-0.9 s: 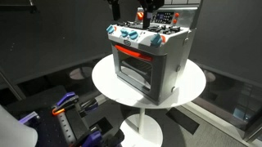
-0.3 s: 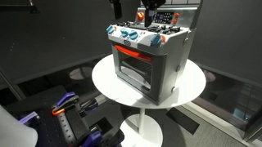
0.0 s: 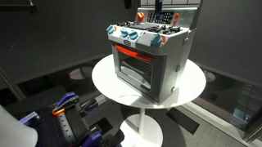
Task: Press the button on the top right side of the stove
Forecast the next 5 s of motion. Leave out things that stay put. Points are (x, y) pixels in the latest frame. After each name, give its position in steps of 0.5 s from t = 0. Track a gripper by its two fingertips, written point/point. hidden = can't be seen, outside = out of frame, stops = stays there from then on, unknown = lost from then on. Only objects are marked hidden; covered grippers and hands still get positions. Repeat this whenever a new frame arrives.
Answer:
black robot gripper: (129, 9)/(158, 13) outside (162, 0)/(185, 2) (165, 3)/(188, 5) (166, 6)/(188, 9) (168, 10)/(187, 13) (172, 13)/(190, 16) (175, 15)/(192, 18) (175, 16)/(192, 19) (175, 17)/(191, 20) (174, 17)/(190, 20)

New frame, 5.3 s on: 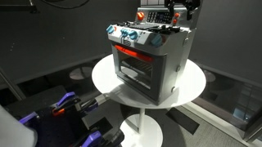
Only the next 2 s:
black robot gripper: (172, 17)/(189, 20) (165, 16)/(183, 20) (156, 16)/(175, 20) (145, 15)/(165, 19) (133, 14)/(154, 17)

